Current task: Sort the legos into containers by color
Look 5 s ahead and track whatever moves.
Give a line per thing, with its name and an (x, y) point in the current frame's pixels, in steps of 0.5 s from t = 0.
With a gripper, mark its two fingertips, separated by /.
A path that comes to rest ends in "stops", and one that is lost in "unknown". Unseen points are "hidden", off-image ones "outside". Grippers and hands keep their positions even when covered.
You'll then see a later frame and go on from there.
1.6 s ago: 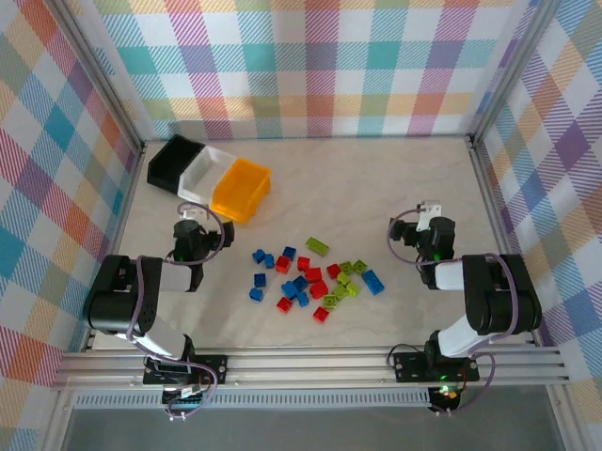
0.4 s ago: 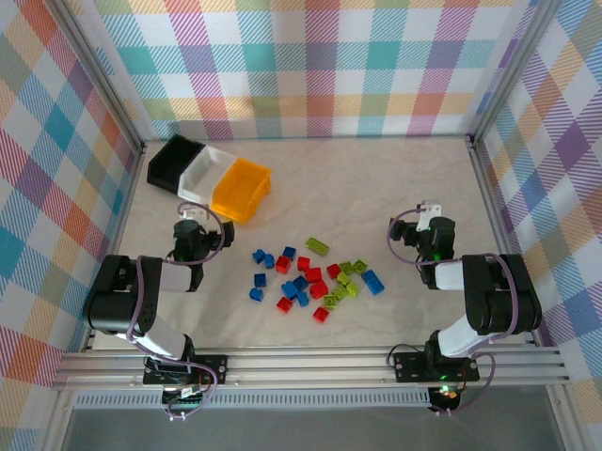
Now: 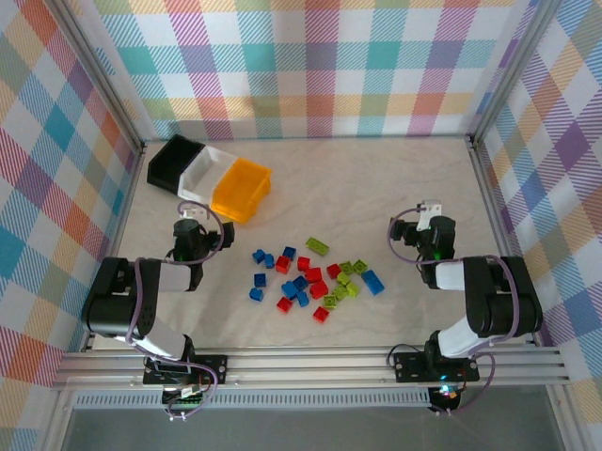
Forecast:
black bin: (176, 163) (176, 163) (176, 163) (176, 163) (176, 164) (192, 176) (220, 195) (228, 198) (229, 197) (238, 193) (256, 201)
white bin: (207, 177) (207, 177) (207, 177) (207, 177) (207, 177) (227, 185) (261, 197) (269, 198) (270, 198) (280, 195) (299, 200)
orange bin: (241, 190) (241, 190) (241, 190) (241, 190) (241, 190) (264, 194) (303, 198) (310, 198) (312, 198) (322, 198) (341, 199)
robot's left gripper: (195, 224)/(225, 223) (170, 212)/(202, 201) (157, 228)/(174, 201) (200, 191)/(222, 174) (243, 195)/(267, 192) (271, 199)/(292, 197) (334, 190)/(356, 187) (268, 197)/(301, 189) (220, 233)/(253, 222) (217, 239)/(249, 227) (213, 242)/(245, 230)
robot's right gripper: (397, 217)/(428, 217) (416, 192)/(449, 200) (427, 194)/(450, 214) (385, 194)/(405, 210) (364, 210)/(390, 218) (371, 211)/(399, 220) (376, 214)/(405, 226) (338, 200)/(361, 206) (325, 198)/(336, 199) (338, 199)/(339, 199) (360, 200)/(363, 200)

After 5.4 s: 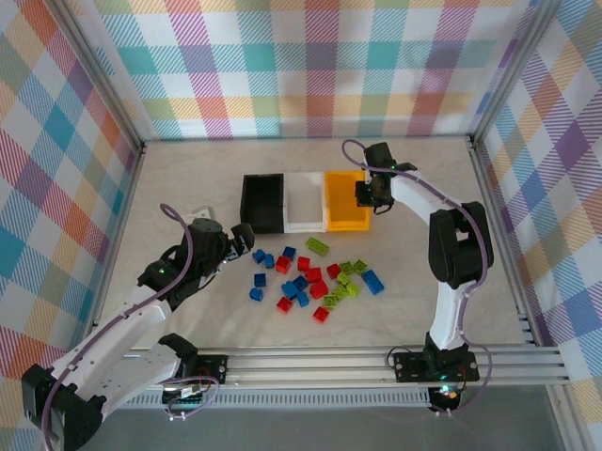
long blue lego brick: (373, 282) (373, 282) (373, 282) (373, 282) (373, 281) (375, 278) hidden (340, 204) stops
robot's left gripper: (213, 243)/(244, 230) (213, 244)/(244, 231) (219, 246)/(249, 233) (221, 250)/(250, 236) (219, 251)/(247, 236) (219, 253)/(247, 238) (222, 254)/(249, 239) (224, 262)/(251, 247) (244, 271)/(267, 264) (262, 262)/(285, 262) (271, 256)/(288, 260)
robot's right gripper: (363, 200)/(366, 200) (353, 193)/(370, 195) (358, 241)/(377, 244) (366, 278)/(387, 281) (368, 286)/(389, 286) (372, 284)/(383, 284) (350, 227)/(359, 226) (333, 196)/(350, 197) (335, 212)/(353, 213) (343, 233)/(361, 234) (345, 233)/(363, 234)

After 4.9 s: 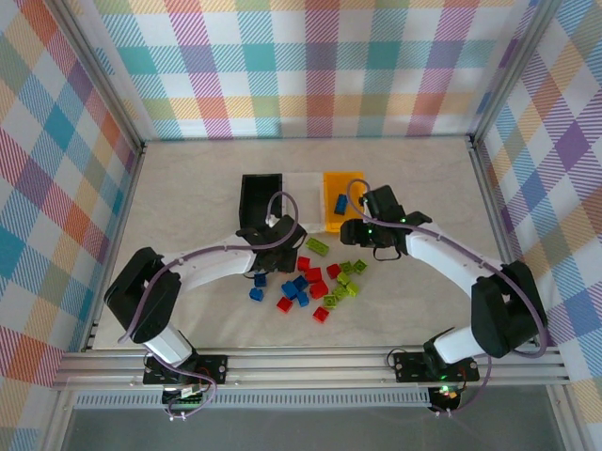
red lego brick: hidden hidden hidden hidden hidden hidden (267, 204) (259, 214) stops
red lego brick: (303, 263) (303, 263) (303, 263) (303, 263) (303, 263) (303, 263) (303, 263) (303, 263) (303, 263) (292, 247) (277, 227)
robot's left gripper: (269, 256)/(287, 260) (273, 258)/(289, 262) (279, 258)/(289, 260) (281, 256)/(288, 257) (268, 244)/(274, 244) (251, 195)/(259, 194) (247, 193)/(279, 188) (243, 201)/(275, 194) (230, 242)/(259, 230) (230, 248)/(258, 236) (223, 254)/(252, 241)
robot's right gripper: (344, 235)/(362, 236) (347, 231)/(365, 233) (347, 231)/(366, 233) (348, 232)/(366, 234) (348, 231)/(366, 233) (349, 230)/(367, 232) (346, 231)/(365, 232) (329, 242)/(347, 242) (293, 261)/(310, 255) (300, 261)/(308, 258) (281, 230)/(288, 228)

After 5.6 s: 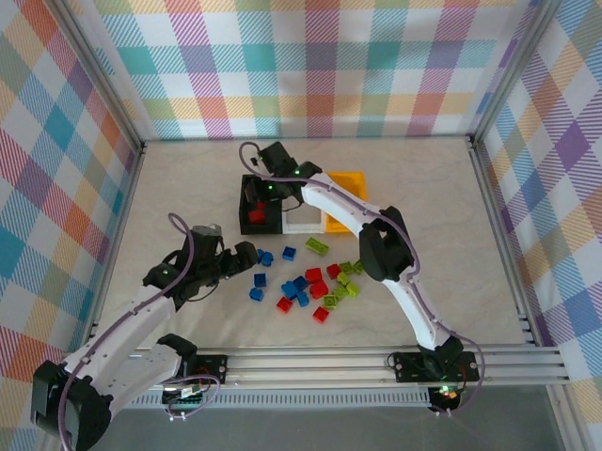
small blue lego brick: (256, 294) (256, 294) (256, 294) hidden hidden hidden hidden (341, 218) stops
robot's left gripper: (225, 266)/(252, 253) (238, 273)/(267, 264) (252, 288)/(280, 288) (248, 296)/(267, 296) (252, 292)/(263, 292) (312, 227)/(322, 227) (343, 196)/(358, 196) (336, 195)/(364, 196) (279, 248)/(311, 245) (256, 265)/(287, 259) (254, 264)/(284, 257)
robot's right gripper: (252, 194)/(262, 191) (264, 190)/(282, 188) (318, 241)/(337, 239) (324, 245)/(343, 243) (327, 243)/(346, 242) (353, 252)/(372, 254) (355, 254)/(375, 256) (354, 259)/(374, 261) (349, 274)/(364, 274) (344, 288)/(357, 288) (346, 288)/(352, 287)

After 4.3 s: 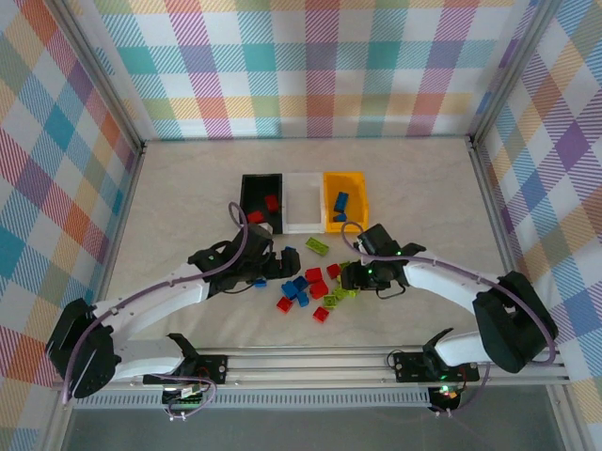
small green lego brick: (353, 288) (353, 288) (355, 289) hidden hidden (301, 214) (301, 214) (301, 214) hidden hidden hidden
robot's left gripper: (262, 265)/(294, 261) (255, 266)/(285, 259) (252, 264)/(283, 257) (245, 271)/(275, 263) (240, 277)/(270, 269) (244, 282)/(269, 278) (248, 284)/(267, 283) (258, 276)/(268, 276) (317, 221)/(327, 221) (346, 195)/(363, 196) (350, 187)/(377, 190)
robot's right gripper: (344, 283)/(360, 283) (345, 288)/(353, 288) (350, 287)/(355, 287) (310, 225)/(315, 225) (297, 192)/(305, 192) (302, 197)/(318, 197) (323, 222)/(339, 223) (331, 231)/(347, 231) (351, 254)/(368, 255) (355, 261)/(373, 263) (353, 264)/(372, 266)

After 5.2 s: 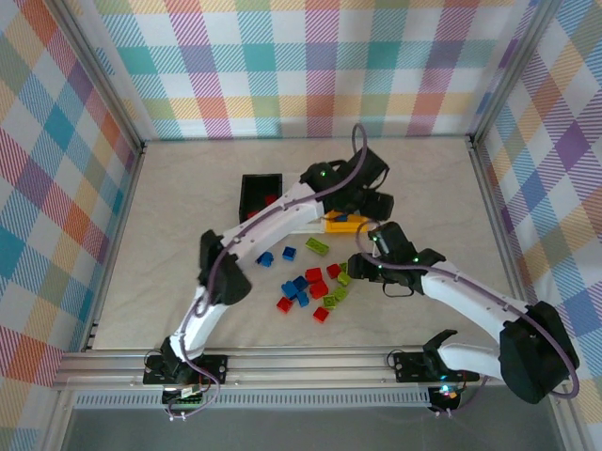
robot's left gripper: (353, 200)/(382, 207) (279, 249)/(313, 252) (241, 262)/(273, 256) (239, 265)/(270, 257) (239, 268)/(270, 259) (237, 270)/(267, 261) (237, 275)/(267, 266) (255, 286)/(281, 283) (269, 306)/(292, 311) (275, 302)/(288, 306) (256, 265)/(267, 265)
robot's right gripper: (351, 268)/(370, 270) (352, 265)/(370, 267) (356, 267)/(375, 268) (354, 265)/(372, 265) (361, 263)/(372, 264) (330, 227)/(339, 226) (297, 200)/(310, 200) (308, 203)/(326, 203) (326, 230)/(344, 230) (327, 225)/(346, 225) (329, 229)/(348, 230)

